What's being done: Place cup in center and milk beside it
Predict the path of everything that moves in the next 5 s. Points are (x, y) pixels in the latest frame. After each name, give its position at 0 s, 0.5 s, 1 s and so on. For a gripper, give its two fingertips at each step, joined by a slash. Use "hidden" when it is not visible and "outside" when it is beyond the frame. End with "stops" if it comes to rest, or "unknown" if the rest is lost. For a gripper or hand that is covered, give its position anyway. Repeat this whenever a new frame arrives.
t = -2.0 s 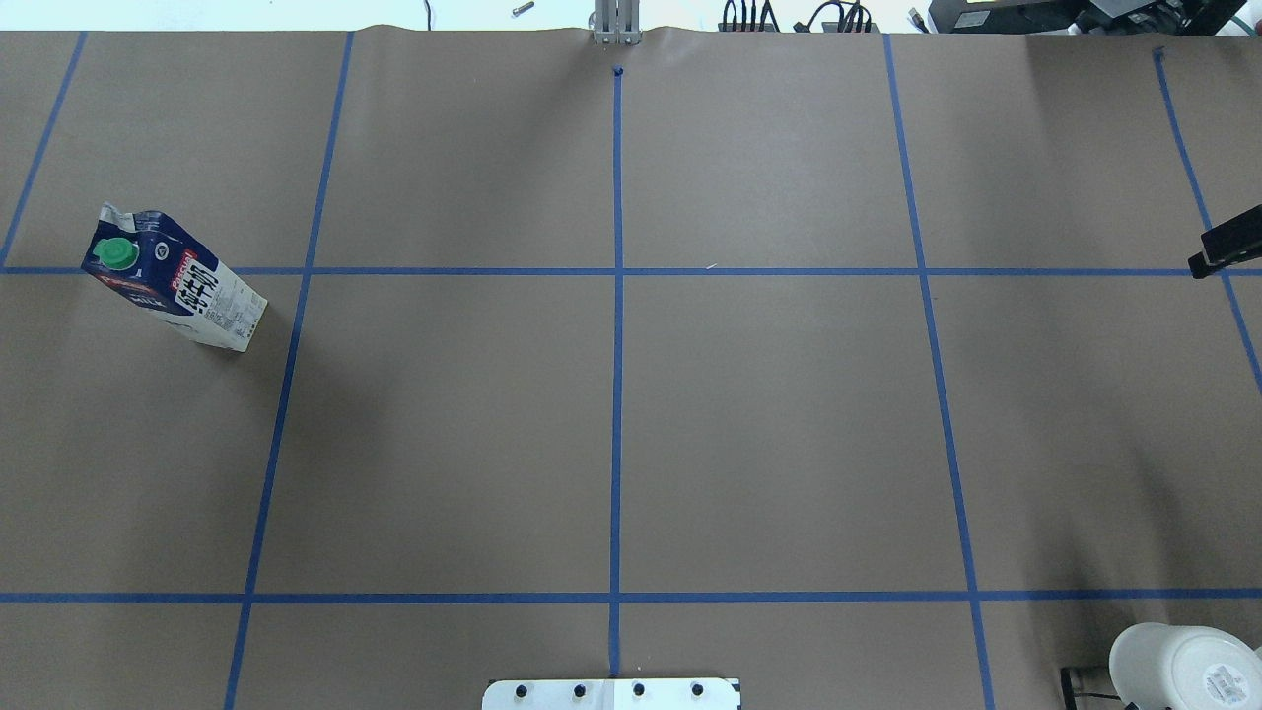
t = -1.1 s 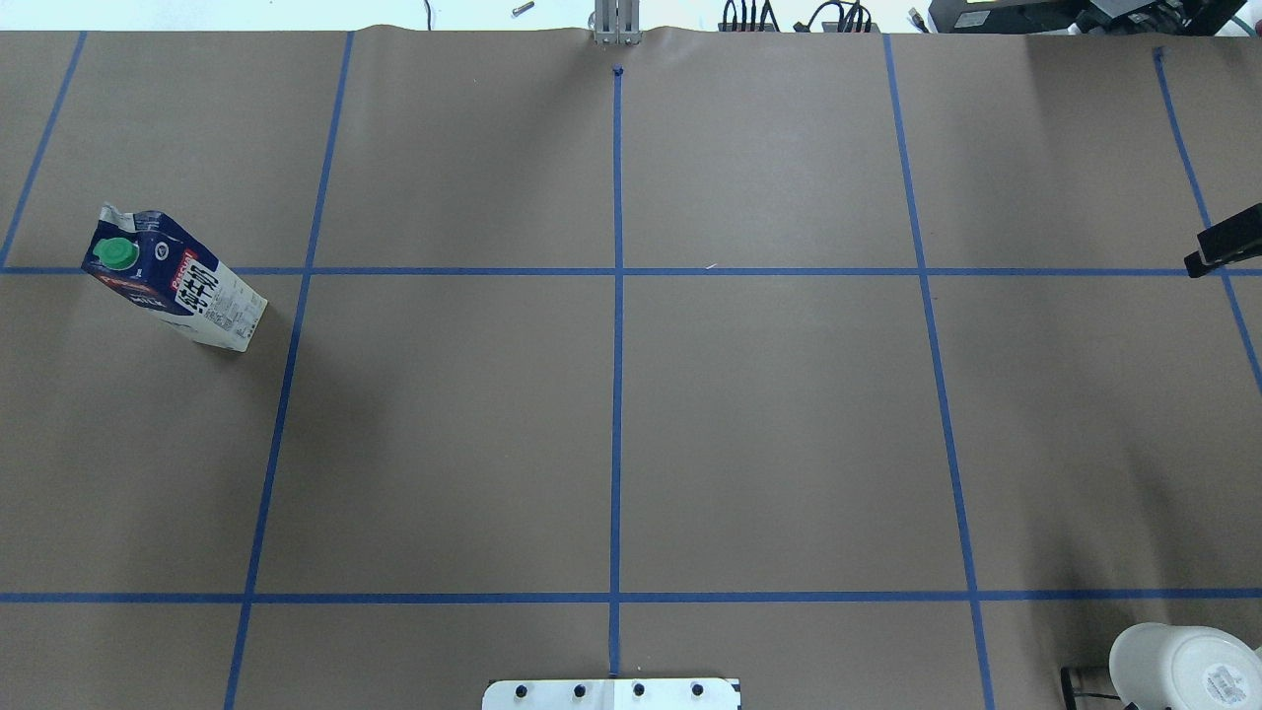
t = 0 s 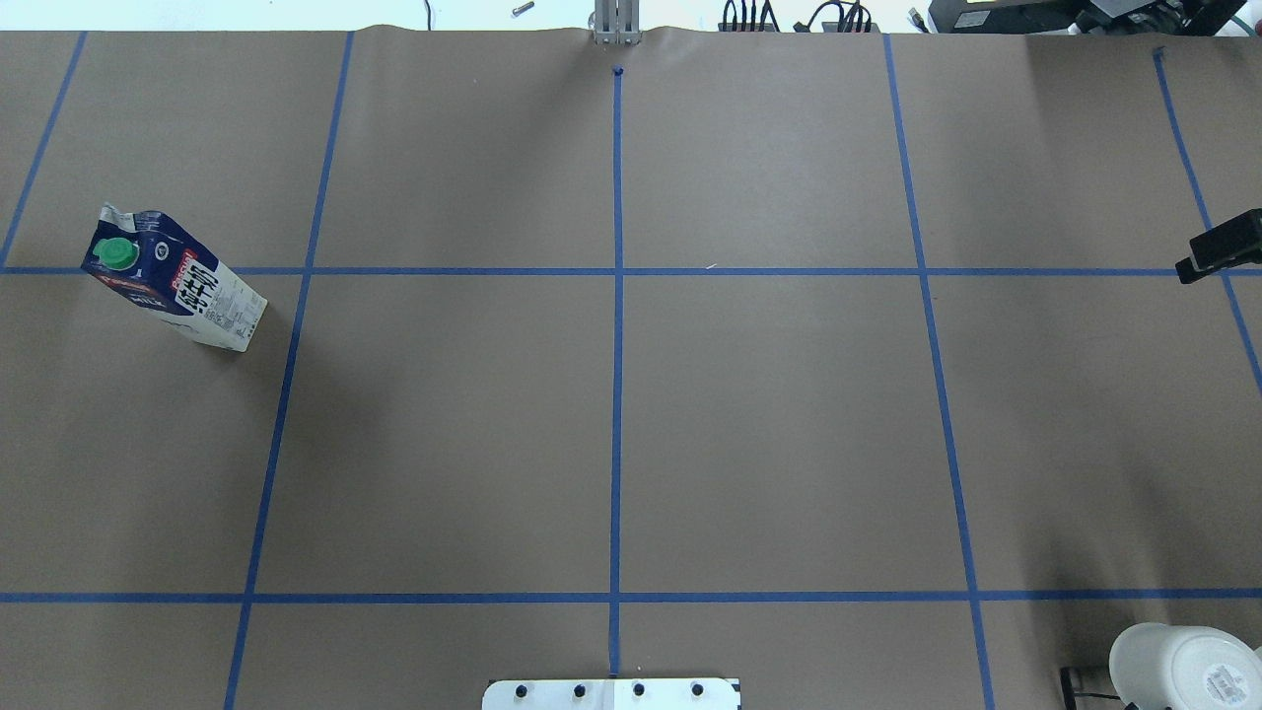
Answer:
white mug: hidden hidden hidden hidden hidden hidden hidden hidden hidden (1221, 346) (1027, 262)
robot's right gripper: (1195, 281)/outside outside outside outside outside outside outside outside outside outside (1119, 191)/(1122, 189)

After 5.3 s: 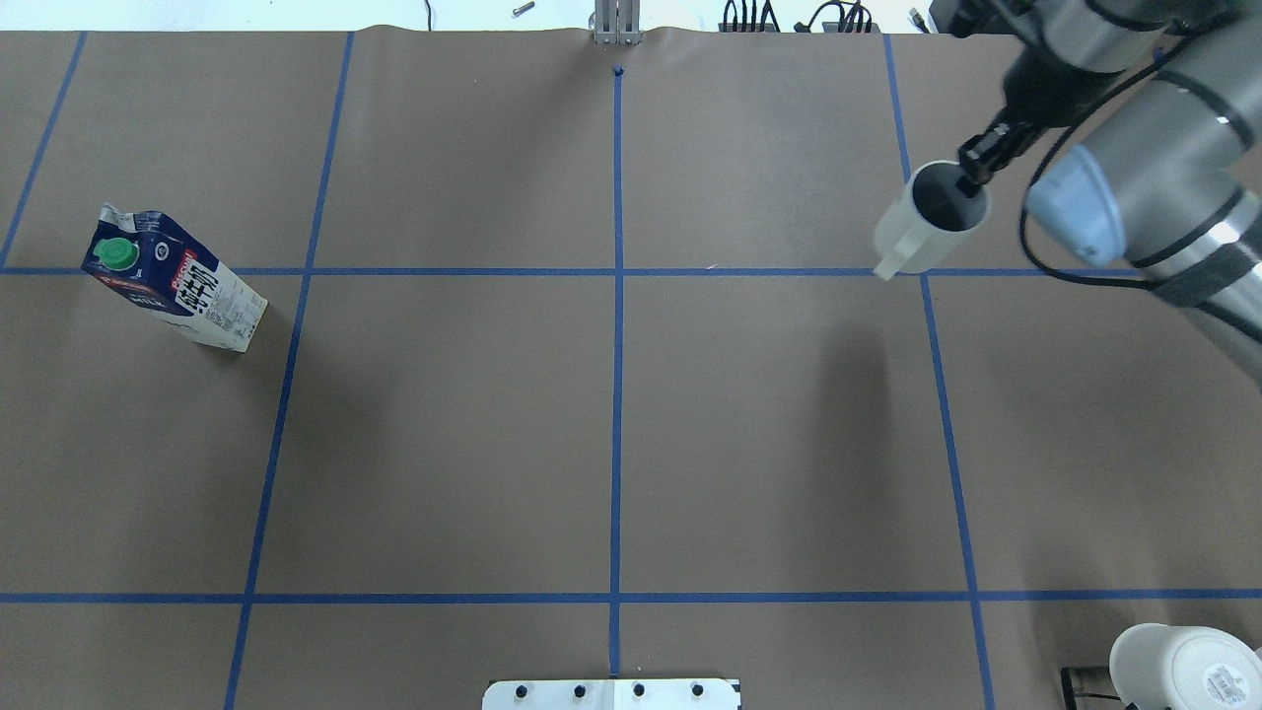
white mug: (929, 219) (764, 242) (666, 246) (638, 248) (626, 250) (615, 252) stops
robot's left gripper: outside outside outside outside outside outside outside outside outside/(70, 203) (51, 218)/(141, 229) (62, 227)/(150, 239)
robot's right gripper: (979, 192)/(982, 190) (786, 223)/(789, 221) (706, 221)/(709, 220) (673, 228)/(675, 227) (657, 231)/(660, 229) (654, 231)/(657, 230) (638, 226)/(651, 220) (618, 182)/(683, 154) (791, 170)/(864, 149) (941, 181)/(1020, 164) (978, 190)/(1058, 175)

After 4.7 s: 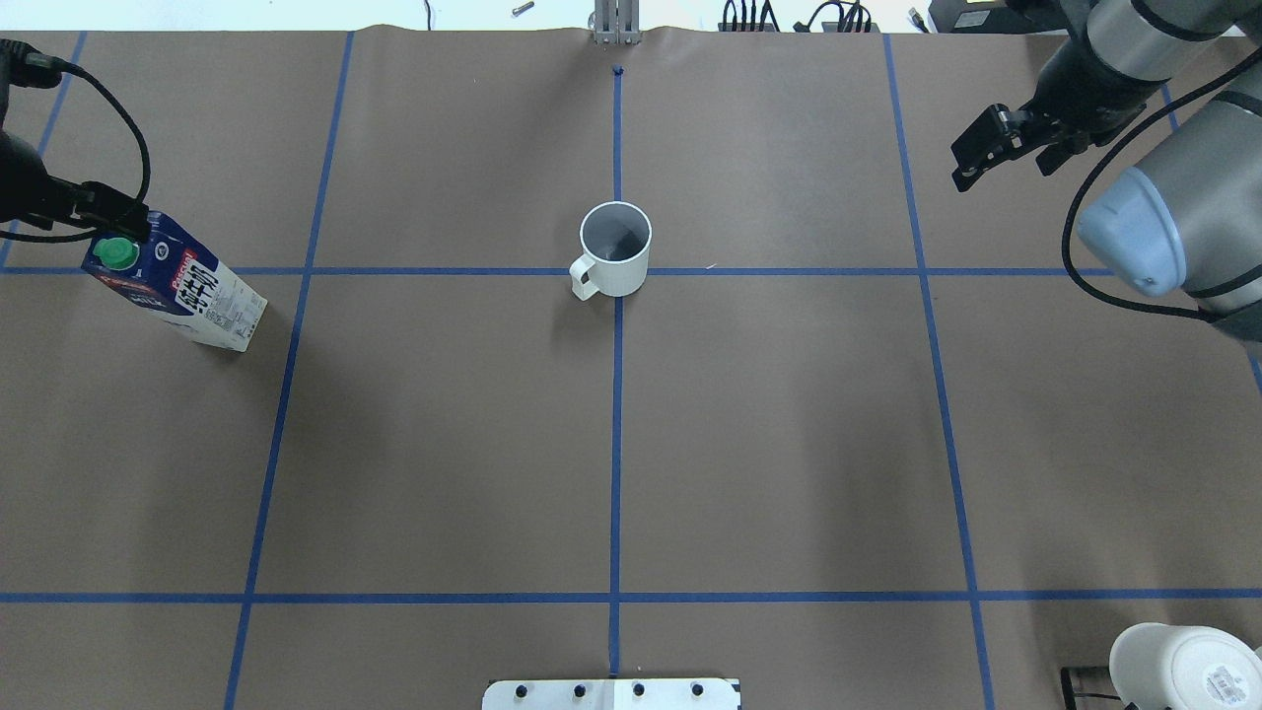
blue and white milk carton: (177, 280) (177, 280) (177, 280) (177, 280) (177, 280) (177, 280) (187, 286) (220, 253) (267, 207) (437, 178) (510, 182)
robot's left gripper: (53, 220)/(143, 233) (68, 233)/(155, 243) (76, 237)/(160, 247) (81, 237)/(164, 247) (101, 241)/(182, 252) (109, 251)/(189, 261) (147, 253)/(203, 259) (161, 258)/(211, 260) (220, 174)/(276, 168) (403, 145)/(452, 137) (484, 151)/(531, 144)
robot's right gripper: (963, 186)/(1043, 170) (979, 191)/(1058, 176) (986, 191)/(1065, 177) (1003, 191)/(1085, 177) (1005, 192)/(1086, 179) (1004, 192)/(1085, 179) (1002, 192)/(1083, 179) (999, 193)/(1080, 180) (1000, 194)/(1081, 181) (1051, 195)/(1135, 185) (1078, 196)/(1164, 188)

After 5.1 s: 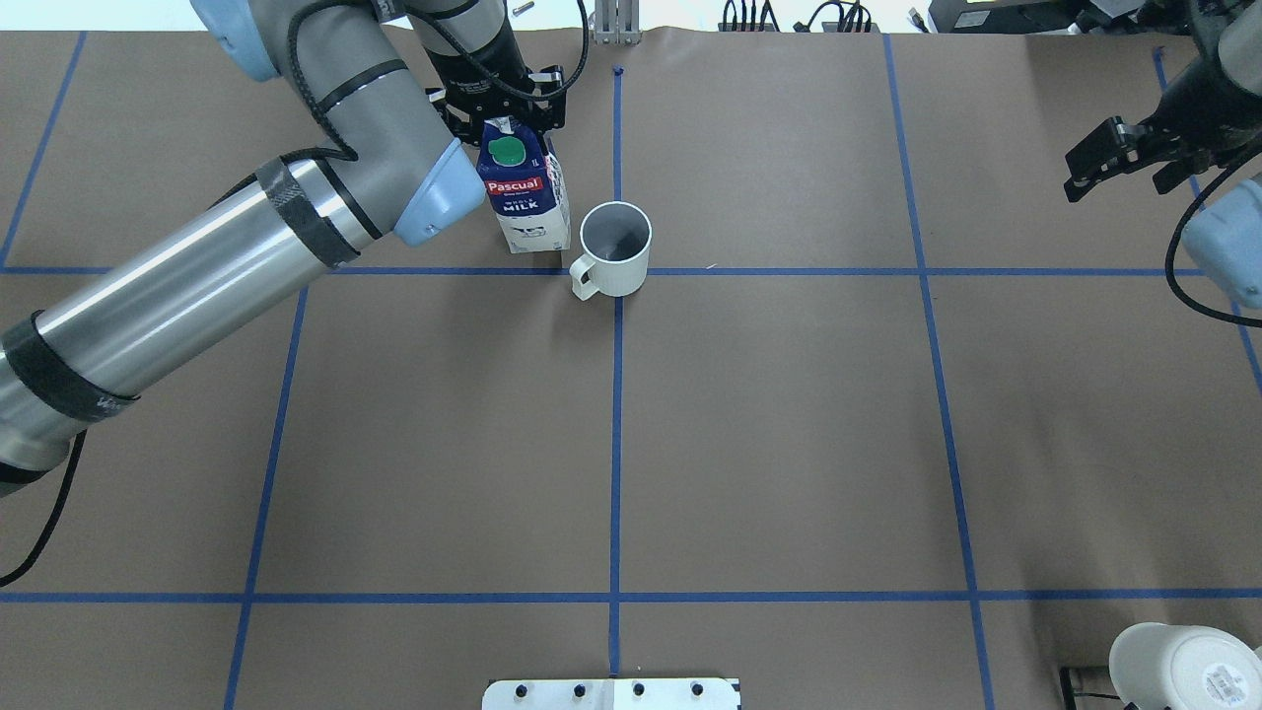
robot's left gripper: (492, 156)/(538, 148) (510, 166)/(555, 159) (503, 160)/(570, 150) (465, 136)/(546, 121) (246, 155)/(334, 153) outside/(52, 186) outside outside outside outside outside
robot's right gripper: (1080, 197)/(1165, 189) (1080, 197)/(1166, 189) (1079, 198)/(1165, 189) (1085, 191)/(1171, 183) (1174, 168)/outside outside outside outside outside outside outside

